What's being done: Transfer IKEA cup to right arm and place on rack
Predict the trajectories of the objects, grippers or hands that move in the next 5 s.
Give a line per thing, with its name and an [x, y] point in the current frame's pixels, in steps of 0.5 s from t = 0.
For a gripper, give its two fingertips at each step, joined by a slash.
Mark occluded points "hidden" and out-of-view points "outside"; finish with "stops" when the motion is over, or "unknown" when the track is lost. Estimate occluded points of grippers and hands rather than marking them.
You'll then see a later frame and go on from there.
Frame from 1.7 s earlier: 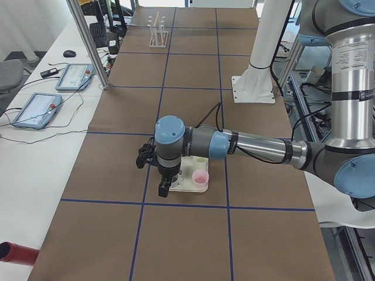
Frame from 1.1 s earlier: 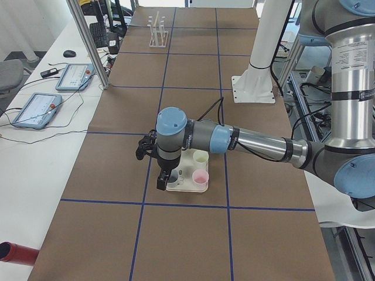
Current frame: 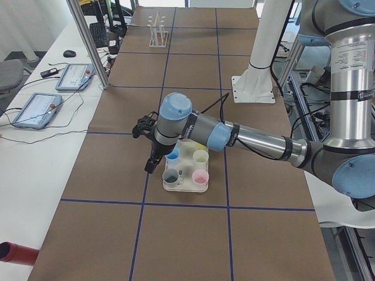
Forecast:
grey cup: [171, 179] [171, 179] [171, 179] [171, 179] [171, 179] [171, 179] [171, 179] [171, 178] [171, 176] [161, 169] [150, 157]
robot's left gripper: [150, 171]/[163, 155] [134, 161]/[151, 148] [132, 165]/[149, 154] [143, 172]/[156, 157] [151, 184]/[162, 169] [157, 186]/[168, 172] [162, 183]/[167, 176] [163, 183]/[168, 178] [166, 179]/[166, 178] [156, 174]/[157, 173] [144, 151]/[144, 151]
robot's right gripper: outside outside [180, 2]/outside [181, 18]/[179, 14] [184, 23]/[182, 19] [184, 24]/[182, 19] [184, 24]/[182, 19] [184, 24]/[182, 19] [184, 24]/[182, 19] [182, 24]/[180, 19] [177, 23]/[172, 20]

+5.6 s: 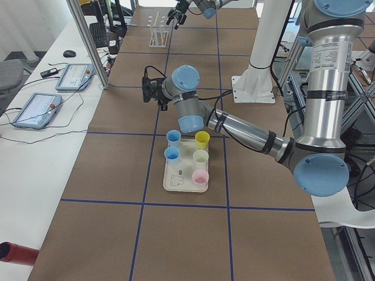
robot's left gripper: [156, 99]/[156, 99] [164, 71]/[164, 70] [172, 59]/[172, 59] [179, 53]/[179, 53] [183, 51]/[183, 51] [186, 52]/[186, 52] stops
robot's right gripper: [176, 29]/[168, 25] [178, 39]/[169, 33] [185, 47]/[175, 40] [190, 52]/[179, 42] [190, 53]/[180, 44] [190, 54]/[180, 44] [190, 54]/[180, 44] [191, 54]/[180, 44] [191, 54]/[181, 44] [190, 53]/[181, 44] [188, 52]/[180, 44]

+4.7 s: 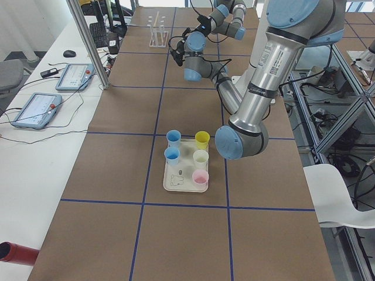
grey cup: hidden hidden hidden hidden hidden [154, 20] [151, 9] [149, 6] [149, 9] [149, 11] [149, 13]
robot's left gripper: [187, 53]/[187, 53] [188, 54]/[186, 51] [187, 59]/[181, 43] [179, 73]/[175, 56] [171, 96]/[174, 79] [172, 99]/[175, 82] stops
robot's right gripper: [189, 53]/[181, 44] [187, 51]/[180, 44] [187, 51]/[179, 43] [180, 48]/[174, 41] [166, 39]/[161, 31] [158, 22]/[152, 14] [154, 3]/outside [152, 2]/[145, 0] [151, 6]/[144, 5] stops

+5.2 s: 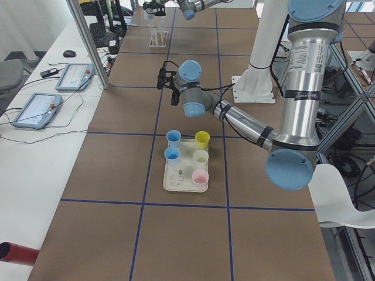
grey cup: [149, 13] [149, 16] [149, 19] [149, 22] [150, 24] stops
robot's left gripper: [173, 100]/[175, 84] [172, 100]/[175, 84] [172, 101]/[175, 84] [172, 101]/[175, 84] [172, 101]/[175, 84] [172, 101]/[175, 84] [166, 112]/[173, 96] [161, 131]/[171, 117] [164, 142]/[173, 128] [168, 159]/[177, 145] [166, 163]/[174, 149]
robot's right gripper: [152, 8]/[145, 8] [152, 11]/[145, 11] [151, 13]/[145, 12] [152, 14]/[145, 14] [153, 14]/[145, 14] [153, 13]/[144, 12] [156, 16]/[146, 10] [166, 19]/[157, 9] [173, 26]/[167, 20] [177, 31]/[171, 26] [177, 31]/[171, 26]

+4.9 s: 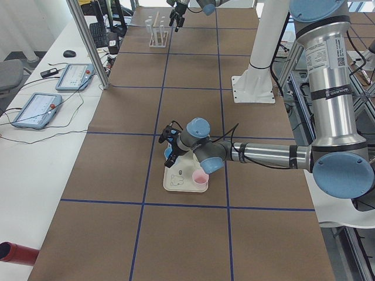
blue cup: [172, 156] [172, 156] [172, 156] [172, 150] [172, 134] [172, 118] [173, 88] [175, 45] [177, 36] [179, 33] [180, 33]
robot's left gripper: [167, 164]/[174, 150] [165, 163]/[172, 150] [165, 161]/[169, 155] [167, 158]/[167, 157] [168, 152]/[168, 152] [162, 136]/[162, 135] [172, 87]/[172, 87] [178, 53]/[178, 53] [179, 42]/[179, 41] [183, 41]/[183, 41] [184, 41]/[184, 41]
robot's right gripper: [177, 31]/[171, 26] [177, 31]/[171, 26] [177, 31]/[171, 26] [177, 31]/[171, 26] [176, 31]/[171, 26] [174, 31]/[167, 26] [177, 38]/[168, 32] [182, 45]/[171, 39] [185, 46]/[173, 39] [188, 45]/[175, 38] [190, 45]/[177, 38]

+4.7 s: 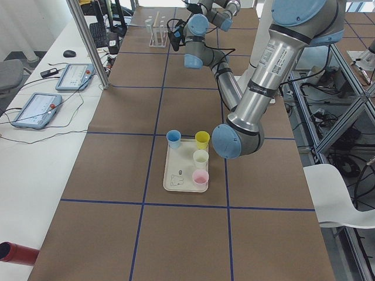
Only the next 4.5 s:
blue cup: [180, 32] [179, 33] [179, 34] [179, 35] [179, 35] [177, 35] [174, 35] [172, 35] [166, 29] [161, 22]
robot's left gripper: [184, 41]/[183, 41] [184, 42]/[184, 41] [182, 43]/[182, 43] [182, 44]/[182, 44] [182, 44]/[182, 44] [183, 43]/[183, 43] [184, 53]/[180, 38] [184, 74]/[182, 57] [183, 79]/[183, 62] [183, 79]/[183, 62]
robot's right gripper: [189, 45]/[176, 38] [190, 45]/[177, 38] [191, 45]/[178, 38] [191, 45]/[178, 38] [189, 45]/[179, 39] [188, 45]/[179, 40] [188, 44]/[179, 40] [179, 42]/[170, 36] [169, 36]/[162, 29] [163, 25]/[157, 18]

